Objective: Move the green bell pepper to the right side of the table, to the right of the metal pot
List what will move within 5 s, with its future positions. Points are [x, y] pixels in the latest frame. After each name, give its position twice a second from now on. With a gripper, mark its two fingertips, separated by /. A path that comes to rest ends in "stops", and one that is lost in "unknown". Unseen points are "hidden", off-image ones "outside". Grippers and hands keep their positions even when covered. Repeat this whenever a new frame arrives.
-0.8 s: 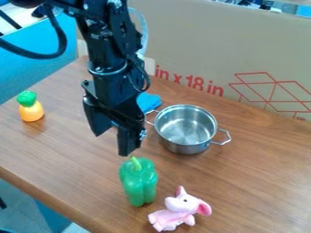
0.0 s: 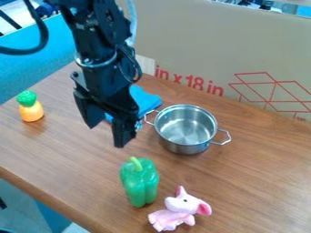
green bell pepper: [139, 182] [139, 182] [141, 183] [144, 185] [147, 185] [164, 165] [187, 143] [225, 124] [261, 150] [274, 158] [275, 157]
black robot gripper: [92, 128]/[120, 147] [102, 137]/[131, 153] [114, 154]/[140, 168] [126, 169]/[145, 180] [135, 172]/[143, 178] [153, 154]/[161, 160] [177, 133]/[185, 138] [215, 113]/[222, 118] [252, 138]/[260, 144] [267, 143]/[275, 149] [259, 140]/[278, 155]

